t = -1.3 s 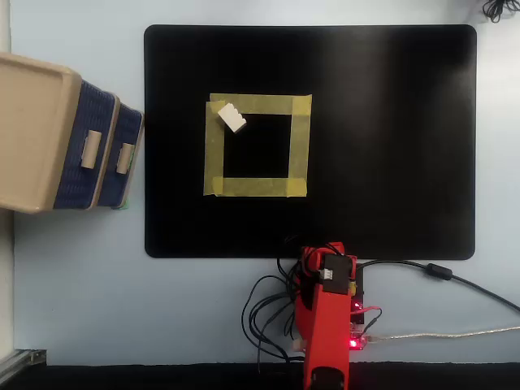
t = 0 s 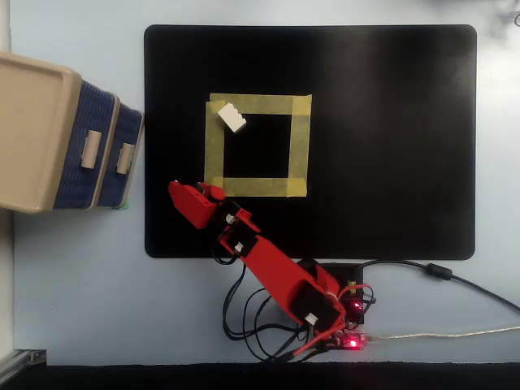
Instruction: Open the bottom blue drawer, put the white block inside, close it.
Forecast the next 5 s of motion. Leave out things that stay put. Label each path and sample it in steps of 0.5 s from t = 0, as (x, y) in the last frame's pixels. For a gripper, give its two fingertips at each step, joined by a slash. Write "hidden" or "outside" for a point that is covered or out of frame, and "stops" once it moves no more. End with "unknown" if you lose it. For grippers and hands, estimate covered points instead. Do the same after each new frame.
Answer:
white block: (232, 118) (232, 118) (232, 118) (232, 118) (232, 118) (232, 118) (232, 118) hidden hidden (176, 132) (157, 154)
blue drawer with beige handle: (84, 149) (84, 149) (84, 149) (110, 155) (149, 165) stops
red robot gripper: (171, 183)/(197, 184) (145, 168)/(168, 171) (121, 157)/(141, 160) (144, 162)/(158, 164) (192, 171)/(208, 173) (207, 159)/(233, 157) (216, 131)/(242, 120) (222, 125)/(242, 116) (225, 124)/(240, 114) (175, 131)/(197, 126) (143, 151)/(169, 152)

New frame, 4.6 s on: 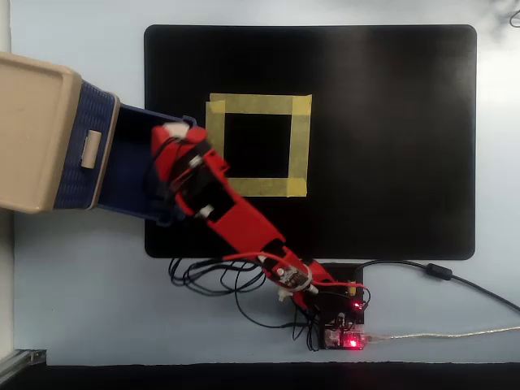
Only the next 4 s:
white block: (176, 132) (153, 159) (145, 137) (145, 137) hidden hidden hidden hidden hidden
blue drawer with beige handle: (149, 165) (149, 165) (149, 165) (149, 165) (113, 156) (84, 149) stops
red robot gripper: (162, 132)/(187, 129) (138, 156)/(165, 157) (151, 158)/(192, 164) (197, 175)/(206, 171) (171, 176)/(181, 173) (162, 182)/(172, 181) (219, 209)/(228, 208) (276, 236)/(283, 234) (310, 252)/(317, 250)

